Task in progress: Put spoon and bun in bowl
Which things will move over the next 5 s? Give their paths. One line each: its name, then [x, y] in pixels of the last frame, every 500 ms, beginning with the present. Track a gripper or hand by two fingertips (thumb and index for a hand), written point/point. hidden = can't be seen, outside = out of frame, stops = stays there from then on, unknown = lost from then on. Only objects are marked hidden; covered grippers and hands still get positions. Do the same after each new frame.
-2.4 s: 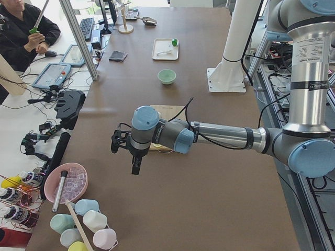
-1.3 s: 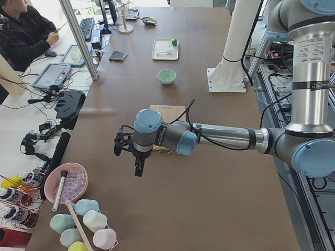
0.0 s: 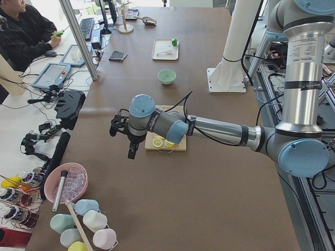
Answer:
white spoon: [164, 52] [164, 52] [164, 52] [164, 52] [164, 52] [164, 52] [164, 52] [162, 52] [158, 51] stops
robot's left gripper: [132, 158]/[137, 141] [129, 137]/[137, 123] [130, 125]/[137, 111] [131, 123]/[138, 110] [131, 123]/[138, 110] [131, 122]/[138, 110] [131, 121]/[138, 109] [130, 117]/[137, 104] [138, 110]/[143, 99] [146, 115]/[152, 104] [154, 119]/[160, 110]
robot's right gripper: [165, 6]/[164, 2] [162, 15]/[159, 10] [160, 29]/[158, 25] [162, 43]/[160, 39] [162, 52]/[160, 47] [163, 54]/[161, 49] [162, 54]/[162, 53] [160, 52]/[160, 51] [156, 51]/[156, 51] [153, 52]/[153, 51] [153, 53]/[153, 52]

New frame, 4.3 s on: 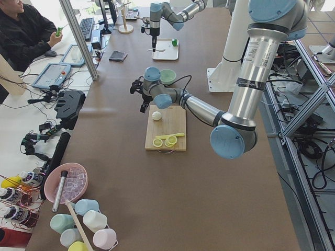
white spoon: [157, 50] [157, 51] [157, 53] [160, 58] [164, 64] hidden hidden hidden hidden hidden [161, 77]
round white bun: [157, 116] [157, 116] [156, 115] [154, 112] [150, 102] [149, 99] [149, 96] [149, 90] [154, 83] [160, 76] [166, 68]
hand on the left: [55, 32]/[62, 35] [56, 34]/[62, 36] [57, 35]/[63, 38] [58, 35]/[63, 38] [59, 36]/[64, 39] stops
robot's left gripper: [143, 112]/[149, 101] [151, 119]/[157, 108] [156, 120]/[161, 111] [155, 116]/[157, 113] [151, 103]/[152, 102] [150, 99]/[151, 98] [151, 98]/[152, 97] [151, 91]/[152, 90] [163, 76]/[163, 75] [170, 71]/[170, 70] [167, 70]/[168, 69]
robot's right gripper: [154, 51]/[154, 50] [152, 52]/[153, 51] [154, 54]/[154, 54] [156, 58]/[157, 58] [160, 66]/[161, 66] [160, 74]/[160, 73] [160, 74]/[160, 73] [155, 69]/[157, 65] [150, 55]/[152, 50] [152, 43]/[151, 38] [154, 39]/[153, 34]

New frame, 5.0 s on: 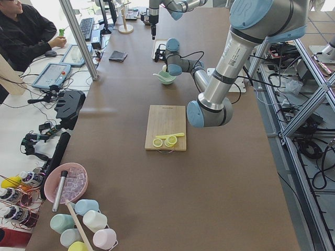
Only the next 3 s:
round white bun: [166, 68] hidden hidden hidden [169, 75] stops
robot's left gripper: [167, 70]/[168, 69] [161, 76]/[163, 68] [148, 82]/[152, 72] [129, 101]/[136, 91] [117, 136]/[125, 121] [122, 160]/[128, 143] [128, 168]/[132, 150]
robot's right gripper: [154, 39]/[153, 34] [152, 34]/[151, 29] [150, 24]/[149, 18] [154, 16]/[153, 11] [160, 8]/[160, 3] [165, 4]/[165, 0] [165, 4]/outside

